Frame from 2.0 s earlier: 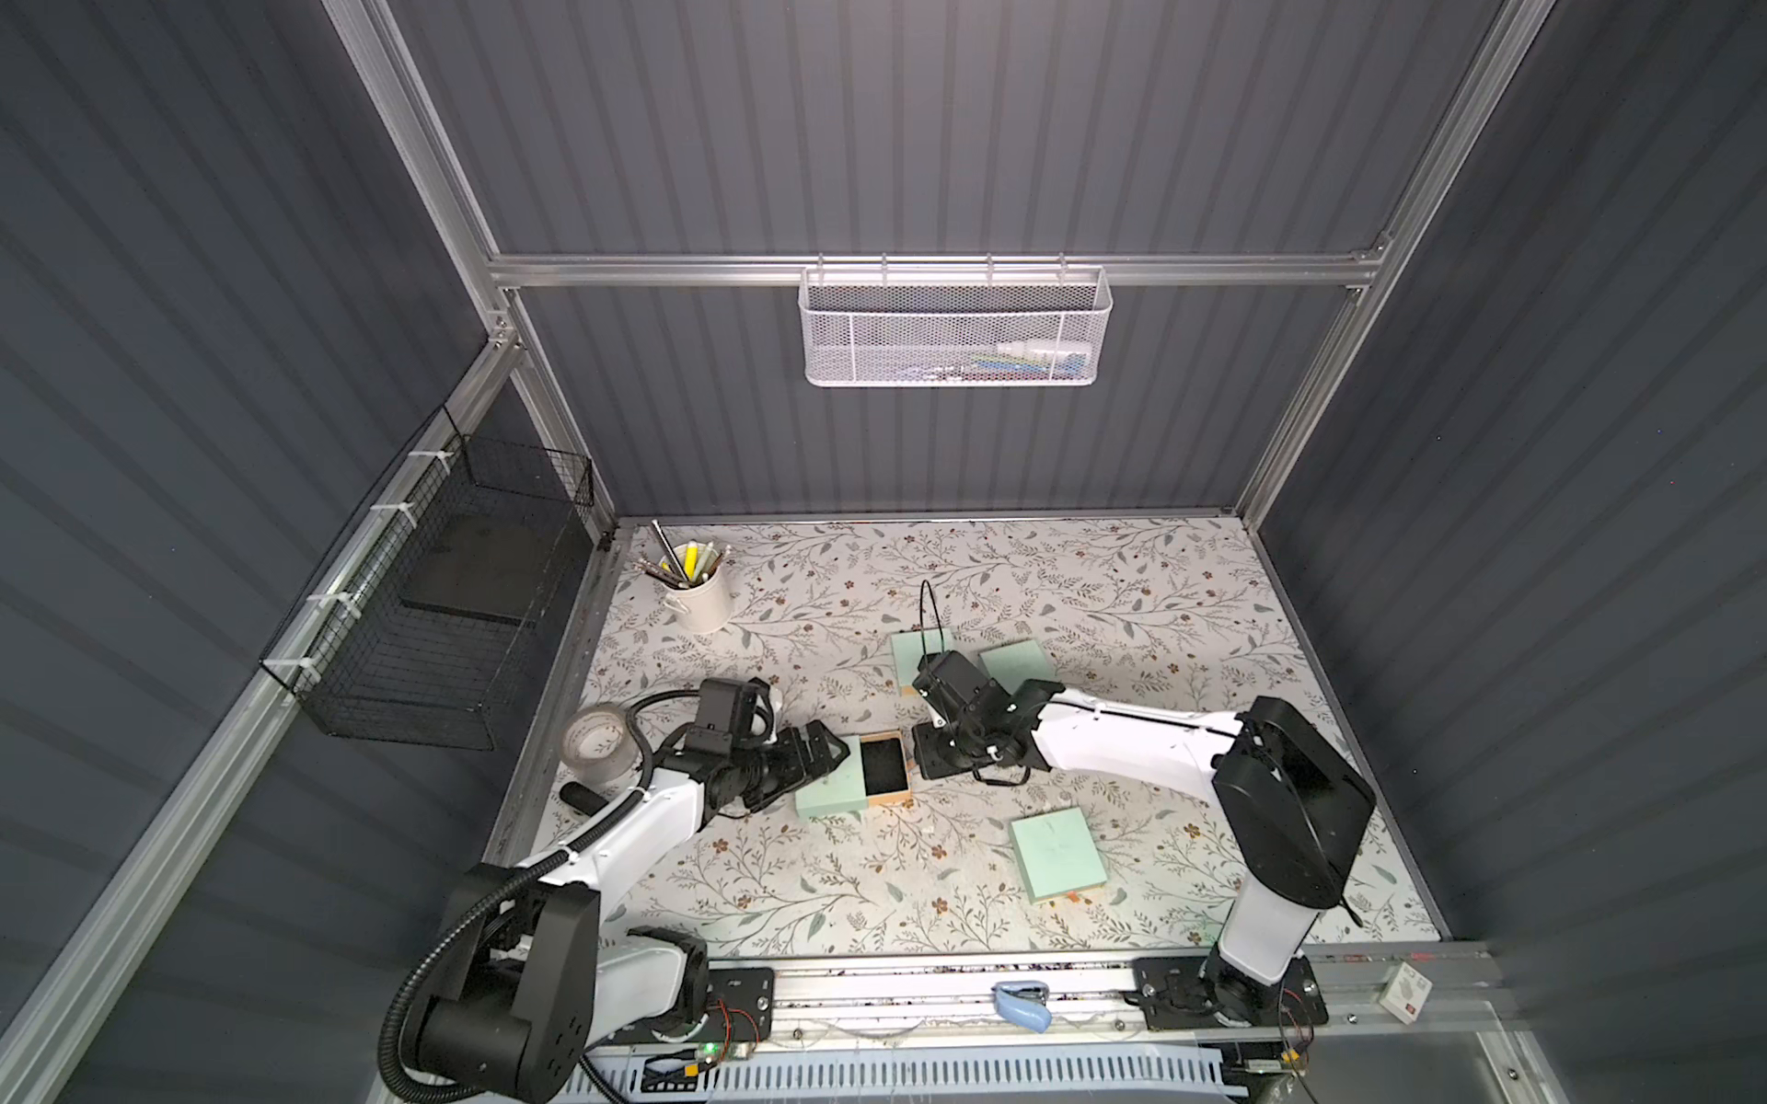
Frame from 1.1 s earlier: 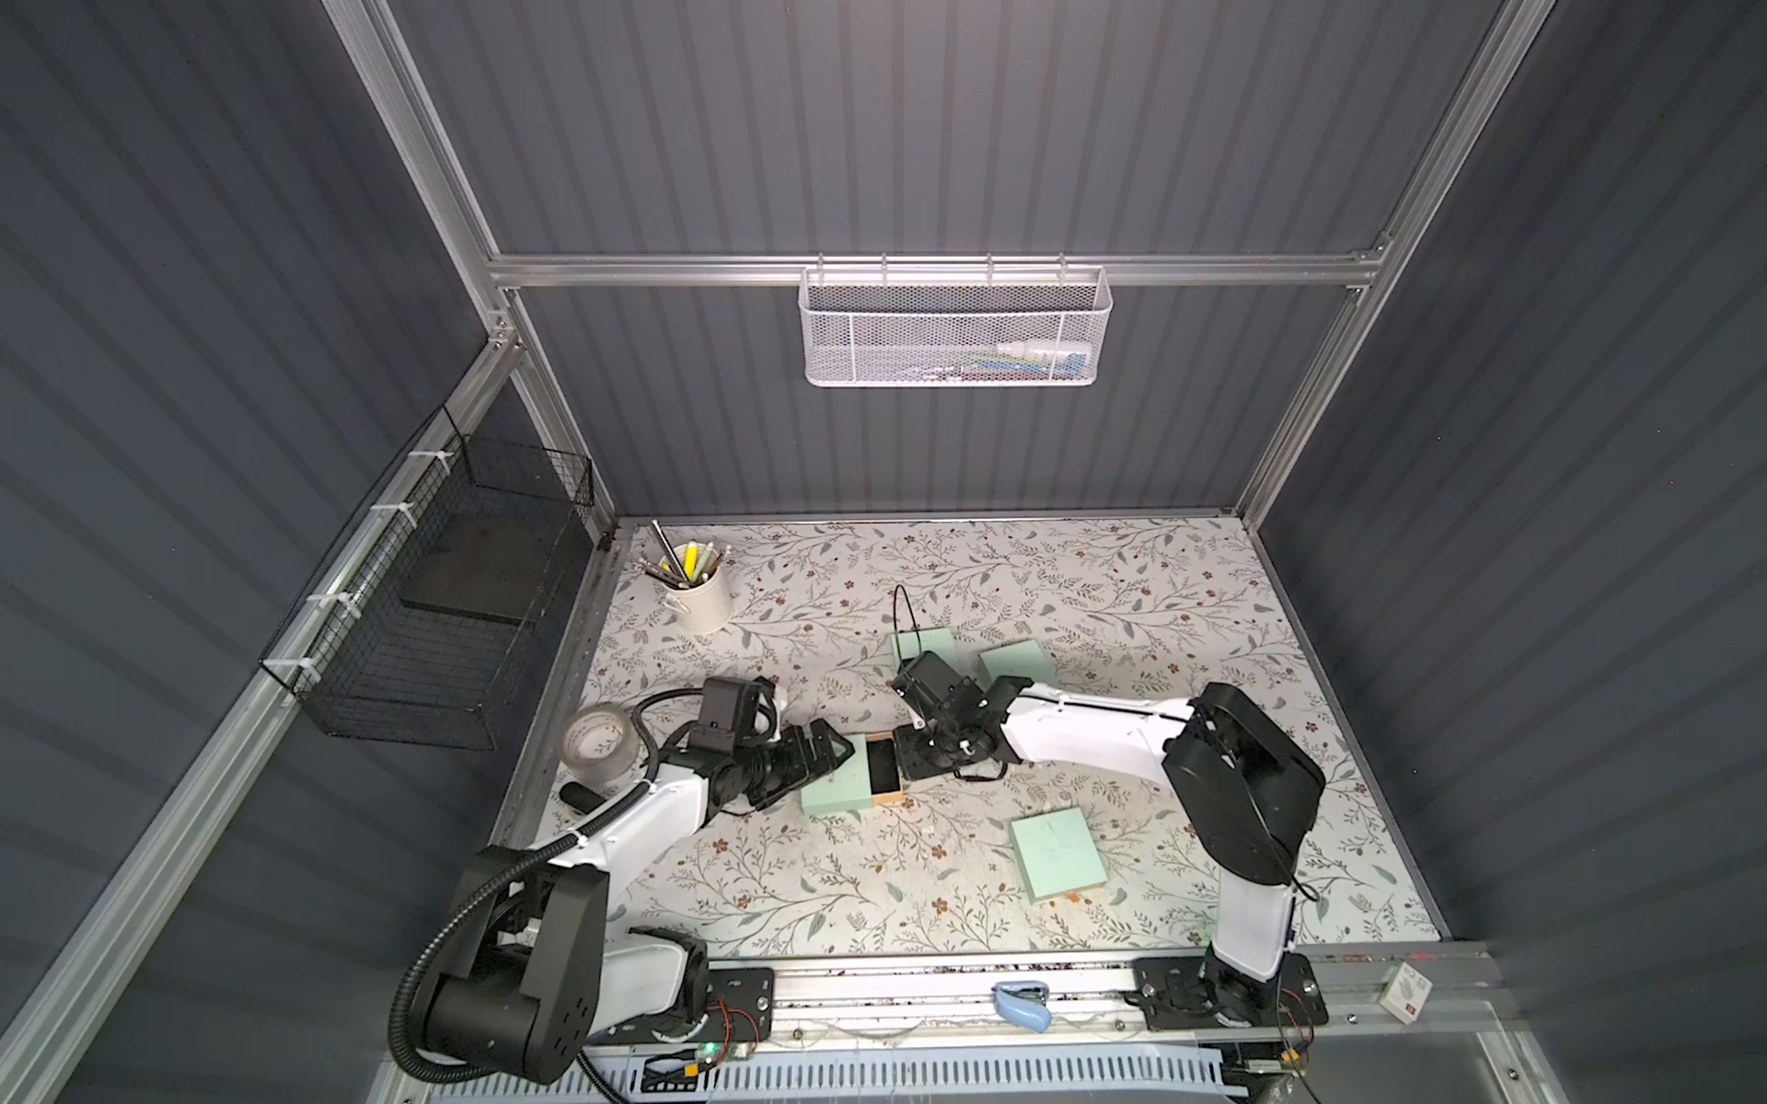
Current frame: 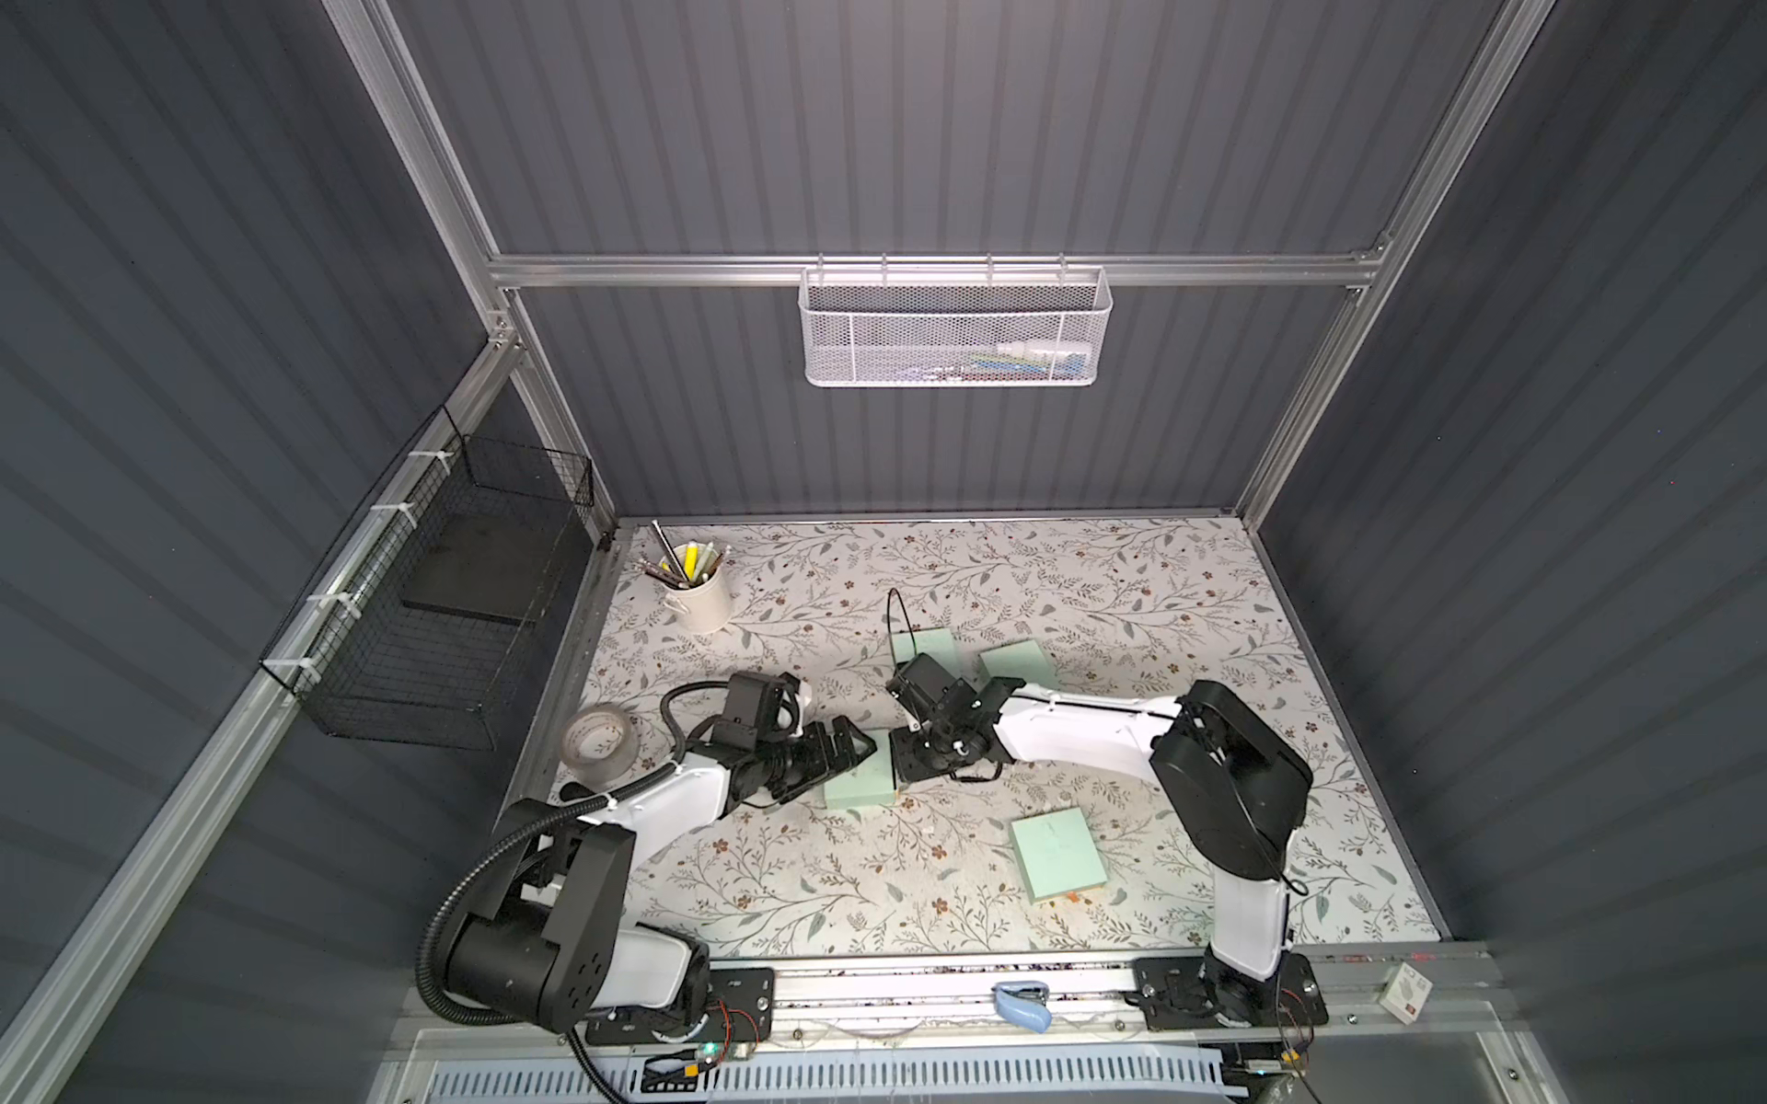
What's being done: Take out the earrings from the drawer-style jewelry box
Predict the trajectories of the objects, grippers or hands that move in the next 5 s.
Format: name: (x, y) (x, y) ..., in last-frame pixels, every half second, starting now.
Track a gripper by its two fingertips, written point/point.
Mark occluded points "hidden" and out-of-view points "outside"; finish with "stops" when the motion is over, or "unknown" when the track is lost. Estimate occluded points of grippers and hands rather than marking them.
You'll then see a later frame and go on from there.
robot's left gripper: (827, 774)/(876, 749) (842, 770)/(890, 746) (847, 769)/(895, 745) (843, 770)/(892, 746) (825, 739)/(880, 717) (853, 691)/(907, 669) (846, 673)/(892, 643) (840, 669)/(882, 635) (857, 673)/(897, 641) (878, 670)/(905, 650) (881, 663)/(904, 645)
robot's right gripper: (895, 765)/(909, 762) (904, 765)/(918, 762) (911, 763)/(925, 759) (912, 756)/(928, 752) (938, 713)/(965, 710) (931, 666)/(971, 670) (915, 641)/(951, 650) (893, 631)/(924, 640) (934, 645)/(966, 652) (934, 663)/(963, 670) (911, 643)/(935, 650)

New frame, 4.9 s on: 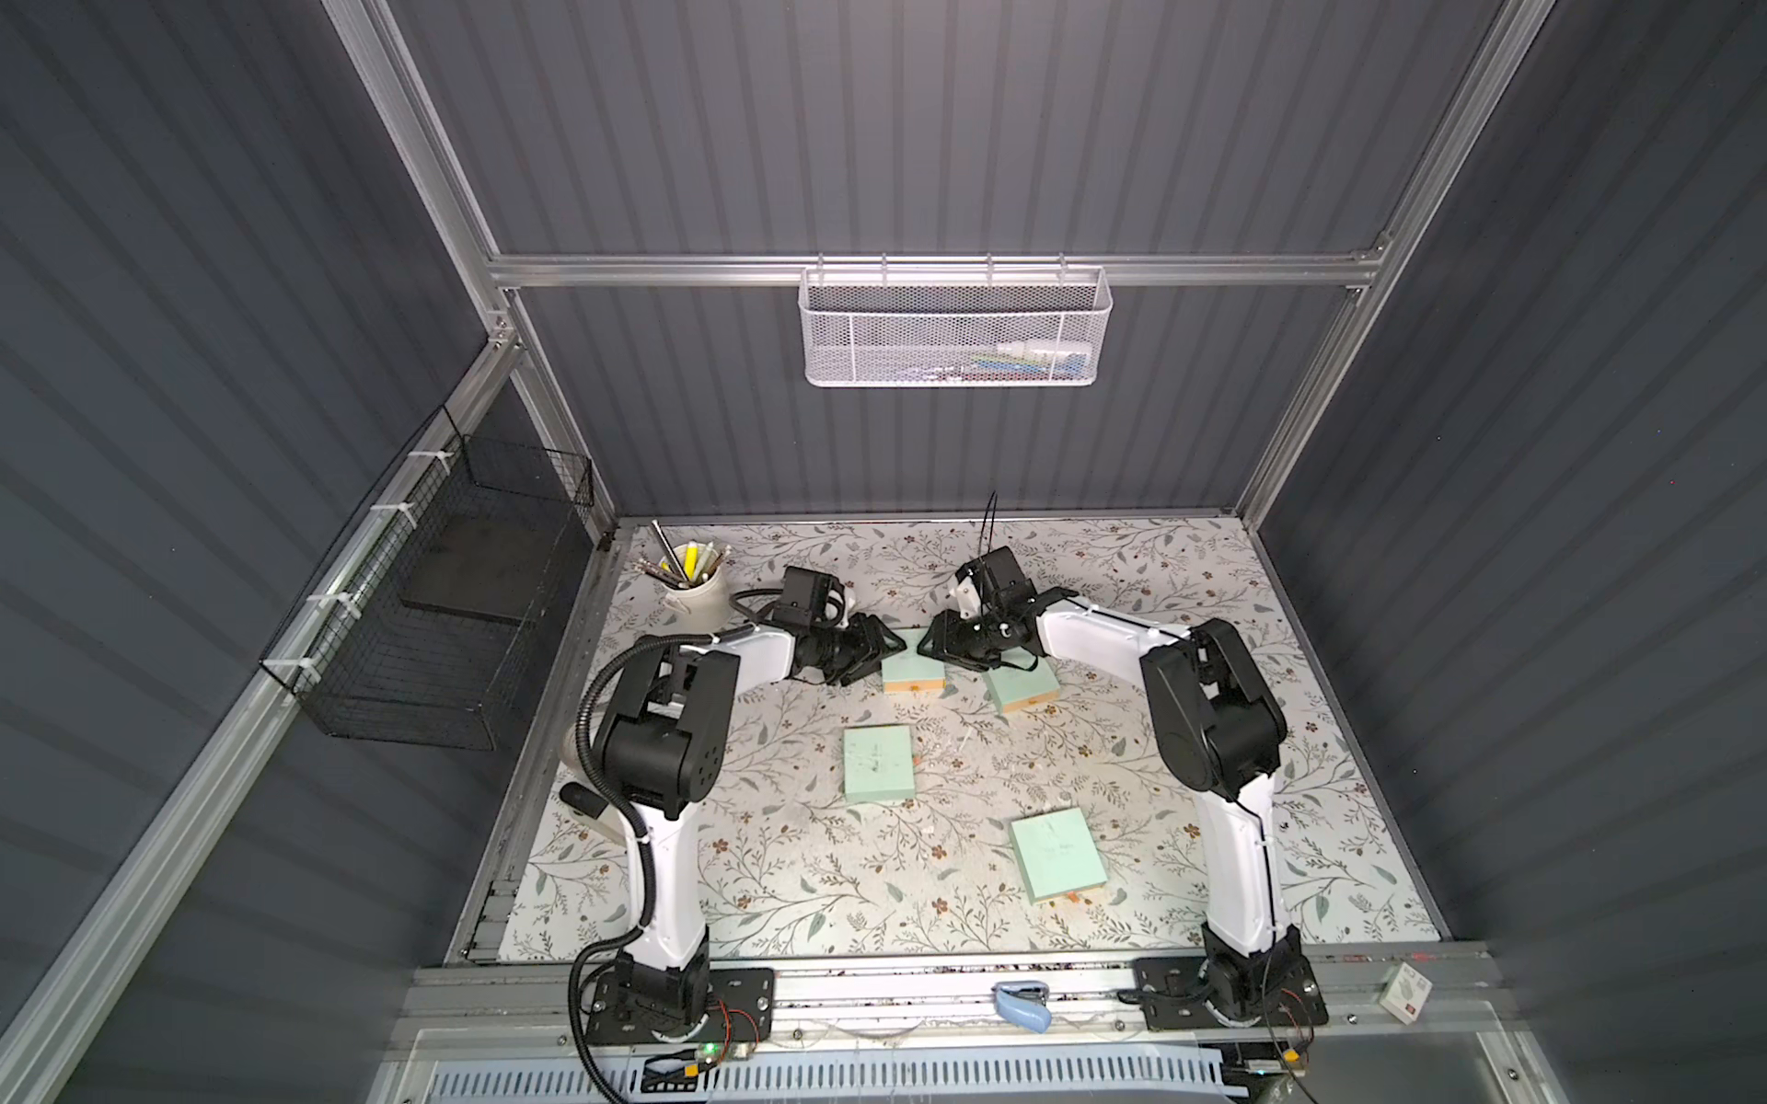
robot's left gripper: (883, 664)/(907, 646) (871, 672)/(895, 651) (851, 690)/(880, 665) (859, 659)/(899, 627) stops
robot's right gripper: (915, 650)/(939, 657) (896, 633)/(918, 641) (906, 621)/(932, 630) (927, 676)/(953, 682) (906, 684)/(927, 689) (901, 673)/(918, 677) (907, 687)/(926, 690) (901, 682)/(920, 684) (895, 679)/(912, 679) stops

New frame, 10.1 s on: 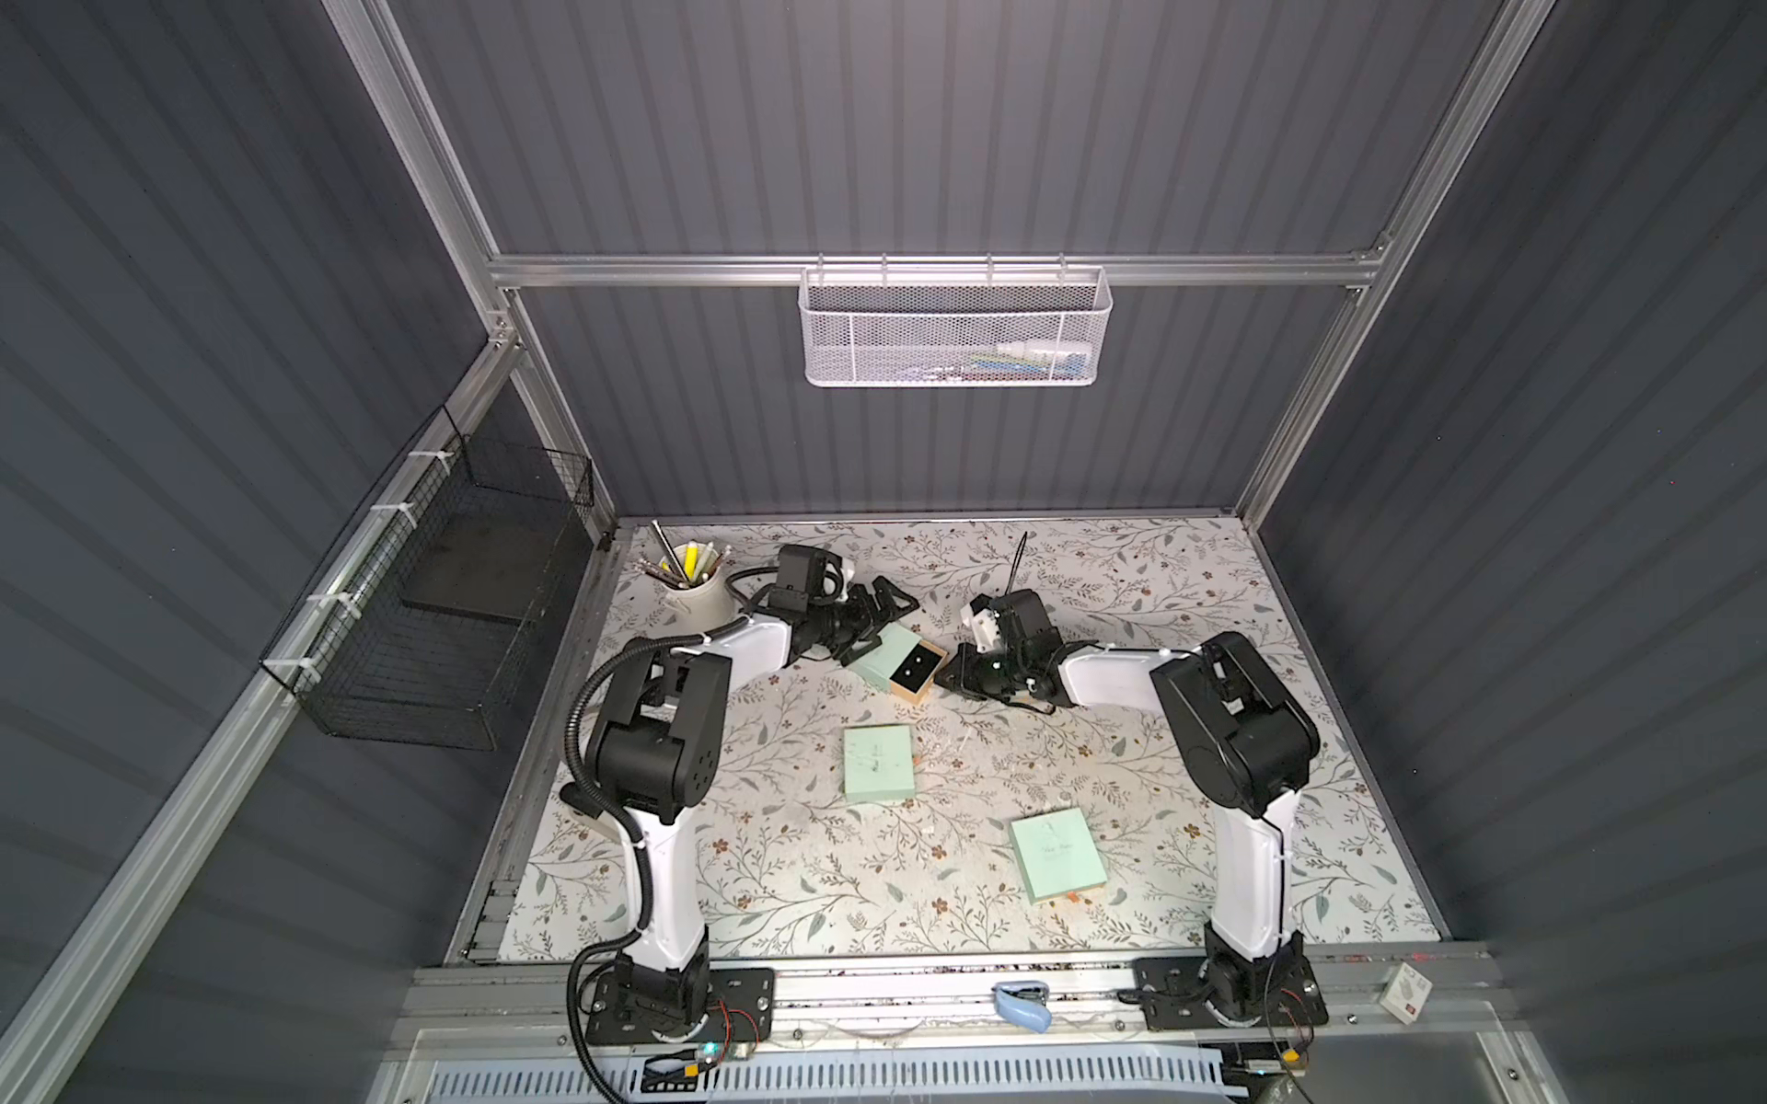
robot's right gripper: (934, 679)/(935, 680) (920, 656)/(922, 657) (921, 649)/(929, 651) (913, 612)/(926, 613) (897, 638)/(912, 637) (891, 635)/(903, 634) (889, 640)/(900, 639) (892, 640)/(900, 638) (893, 633)/(898, 632) (908, 627)/(913, 626) (927, 666)/(932, 665)

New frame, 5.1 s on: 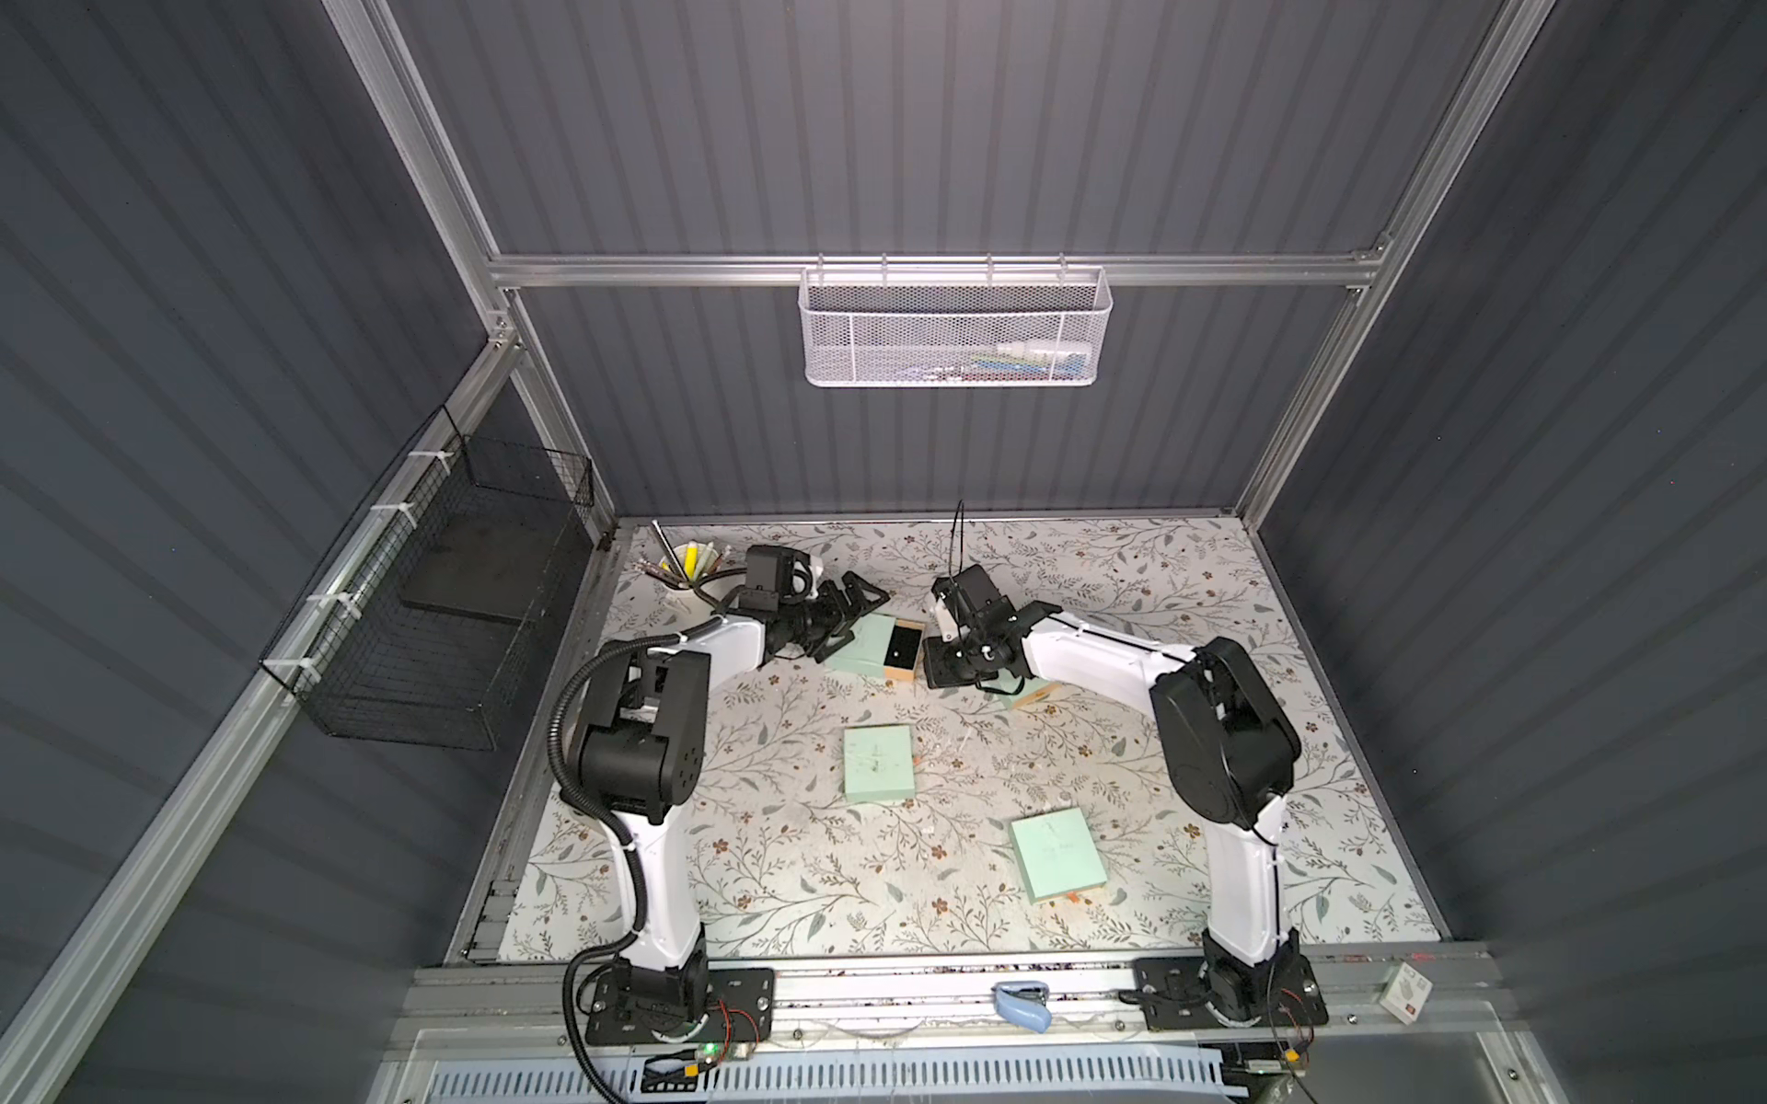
robot's right gripper: (924, 672)/(929, 671) (915, 671)/(920, 671) (916, 677)/(922, 677) (916, 654)/(925, 653) (901, 637)/(913, 635) (887, 654)/(901, 651) stops

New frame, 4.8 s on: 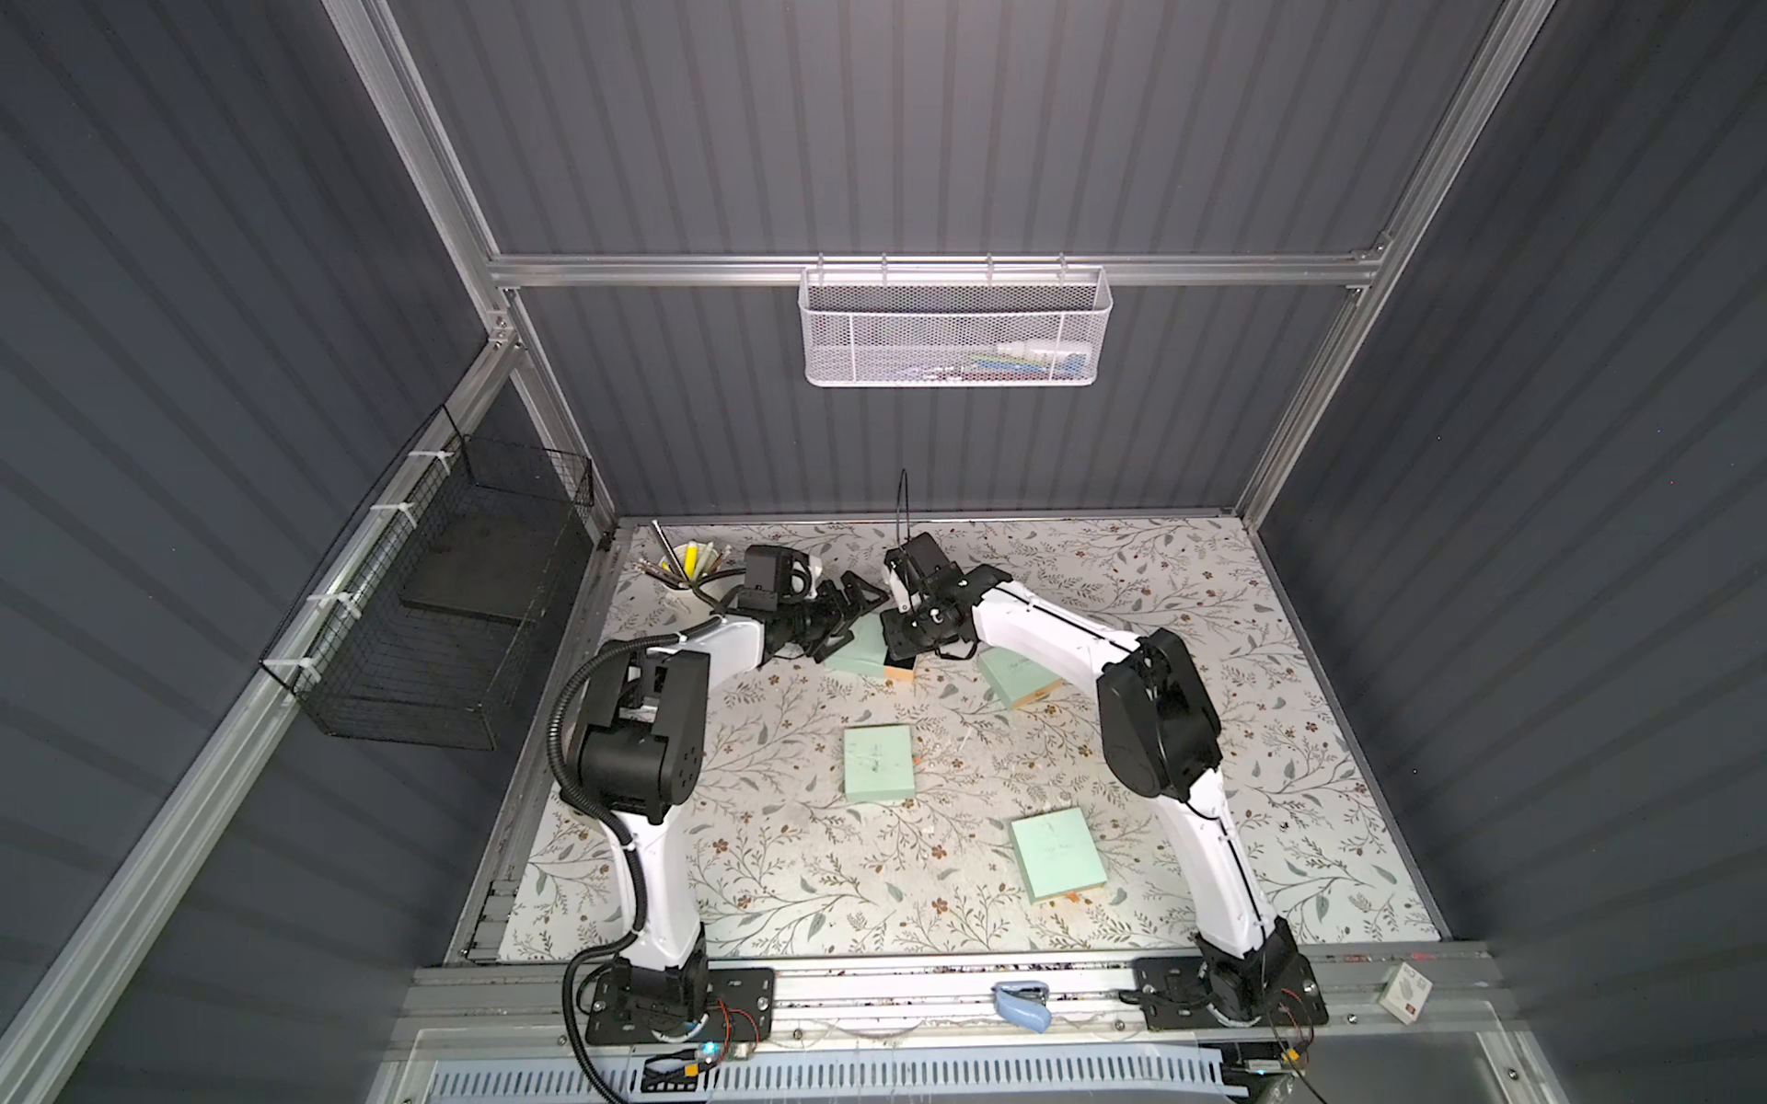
robot's right gripper: (889, 642)/(896, 640) (899, 647)/(906, 645) (922, 669)/(930, 667) (925, 675)/(932, 674) (917, 663)/(925, 663) (918, 668)/(928, 667) (918, 664)/(928, 663) (925, 649)/(936, 649) (922, 657)/(933, 657) (912, 650)/(923, 650) (905, 643)/(915, 643)

